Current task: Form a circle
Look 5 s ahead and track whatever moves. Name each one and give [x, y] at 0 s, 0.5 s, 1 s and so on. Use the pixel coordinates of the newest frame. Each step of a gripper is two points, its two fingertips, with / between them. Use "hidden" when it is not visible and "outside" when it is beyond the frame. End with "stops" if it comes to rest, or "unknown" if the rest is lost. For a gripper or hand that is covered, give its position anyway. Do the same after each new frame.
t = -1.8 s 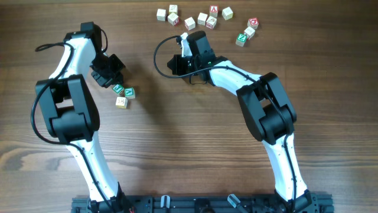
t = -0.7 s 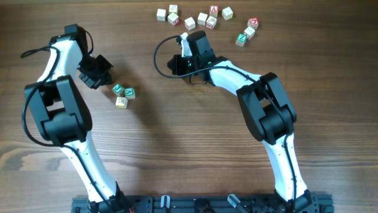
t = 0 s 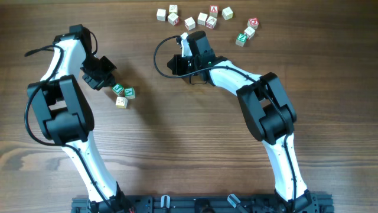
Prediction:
robot's left gripper: [115, 85]/[115, 85] [115, 86]/[115, 86] [115, 85]/[115, 85] [121, 71]/[121, 71] [128, 71]/[128, 71] [103, 72]/[103, 72] [91, 62]/[92, 62] stops
robot's right gripper: [168, 65]/[168, 65] [168, 65]/[168, 65] [168, 65]/[168, 65] [168, 65]/[168, 65] [168, 65]/[168, 65] [151, 79]/[151, 79] [145, 83]/[145, 83] [140, 86]/[140, 86] [136, 89]/[136, 89] stops

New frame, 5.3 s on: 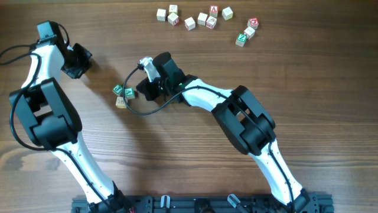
robot's left gripper: [92, 65]/[92, 65] [110, 63]/[110, 63] [102, 102]/[102, 102] [106, 106]/[106, 106] [109, 119]/[109, 119] [116, 112]/[116, 112] [116, 109]/[116, 109] [117, 108]/[117, 108] [116, 107]/[116, 107] [108, 116]/[108, 116] [90, 110]/[90, 110]
robot's right gripper: [138, 88]/[138, 88] [161, 68]/[161, 68] [161, 68]/[162, 68] [162, 68]/[162, 68] [163, 68]/[163, 68] [163, 68]/[163, 68] [163, 68]/[163, 68] [163, 68]/[163, 68] [163, 68]/[163, 68] [167, 71]/[167, 71] [160, 95]/[160, 95]

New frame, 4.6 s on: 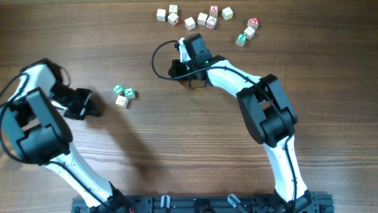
robot's left gripper: [99, 115]/[99, 115] [90, 109]/[90, 109] [88, 106]/[88, 106] stops
robot's right gripper: [170, 74]/[170, 74] [156, 99]/[156, 99] [141, 107]/[141, 107] [128, 107]/[128, 107] [126, 107]/[126, 106] [127, 105]/[127, 105] stops

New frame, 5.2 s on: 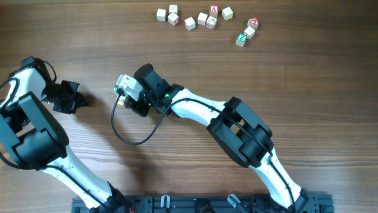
robot's right gripper: [125, 102]/[125, 102] [125, 102]/[125, 102] [125, 102]/[125, 102] [125, 102]/[125, 102] [126, 103]/[126, 103] [125, 104]/[125, 104] [125, 104]/[125, 103] [124, 103]/[125, 103] [125, 102]/[125, 102] [133, 101]/[134, 101] [153, 78]/[153, 78]

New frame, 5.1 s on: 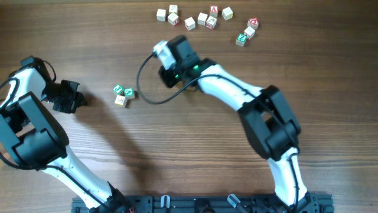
robot's left gripper: [87, 103]/[87, 103] [72, 49]/[73, 49] [91, 43]/[91, 43] [92, 95]/[94, 95] [83, 112]/[117, 102] [90, 143]/[123, 131] [90, 143]/[123, 132] [91, 143]/[123, 132] [91, 143]/[123, 132] [92, 129]/[126, 121] [93, 116]/[122, 109]
robot's right gripper: [161, 72]/[161, 72] [240, 22]/[241, 22] [323, 44]/[324, 45] [376, 140]/[377, 141] [357, 154]/outside [346, 168]/outside [350, 110]/[376, 130] [312, 103]/[335, 118] stops

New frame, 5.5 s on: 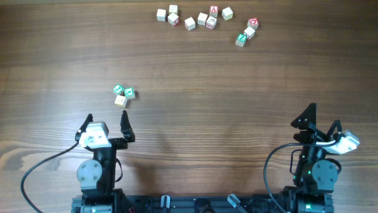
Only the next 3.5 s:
robot's right gripper: [313, 104]/[337, 120] [313, 104]/[337, 120] [313, 104]/[337, 120] [299, 104]/[329, 114] [287, 106]/[320, 110] stops

